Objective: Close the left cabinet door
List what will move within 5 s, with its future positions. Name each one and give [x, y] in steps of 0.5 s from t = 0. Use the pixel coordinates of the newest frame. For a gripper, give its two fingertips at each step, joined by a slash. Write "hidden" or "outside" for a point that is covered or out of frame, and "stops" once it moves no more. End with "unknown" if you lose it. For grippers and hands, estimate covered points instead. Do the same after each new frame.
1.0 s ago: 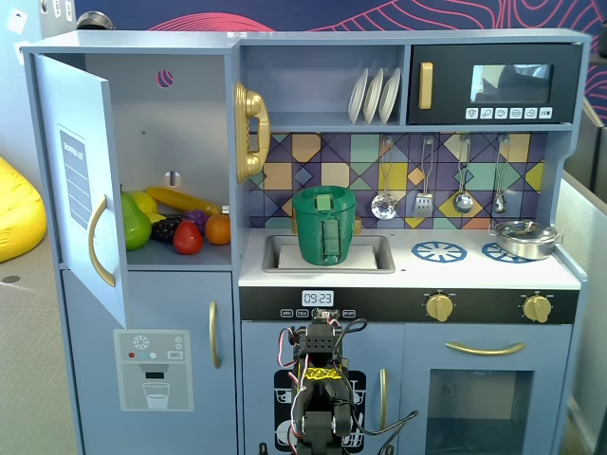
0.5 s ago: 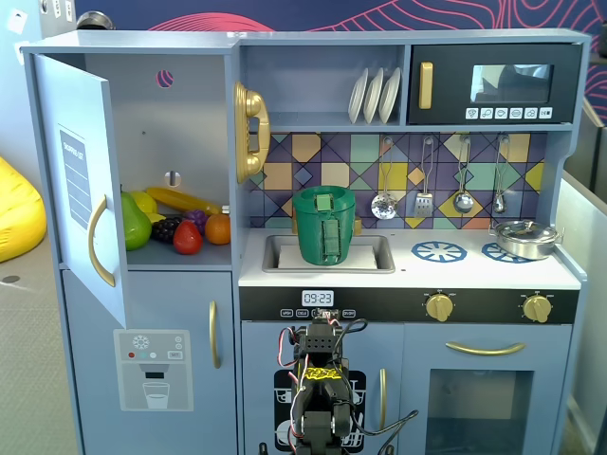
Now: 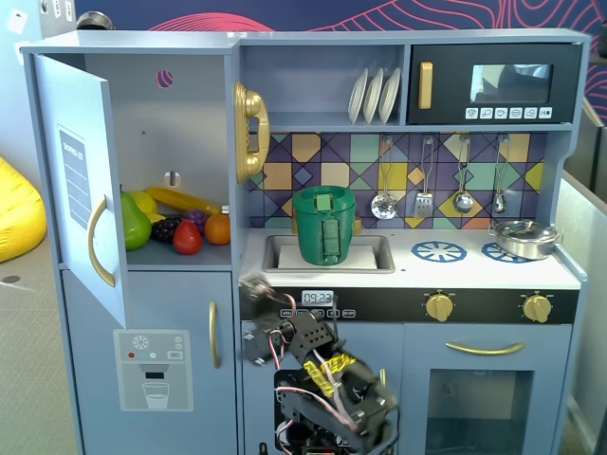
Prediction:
blue cabinet door with shopping list: [82, 184] [82, 184] [72, 186] [72, 186] [72, 186] [77, 185] [104, 178] [132, 164] [138, 161] stops
black robot gripper: [241, 293]/[238, 319] [140, 321]/[137, 337] [120, 330]/[120, 346] [90, 336]/[90, 353] [31, 332]/[30, 348] [24, 321]/[23, 338] [67, 289]/[65, 307] [148, 247]/[149, 264] [198, 247]/[199, 272] [237, 267]/[238, 291] [276, 289]/[276, 309]

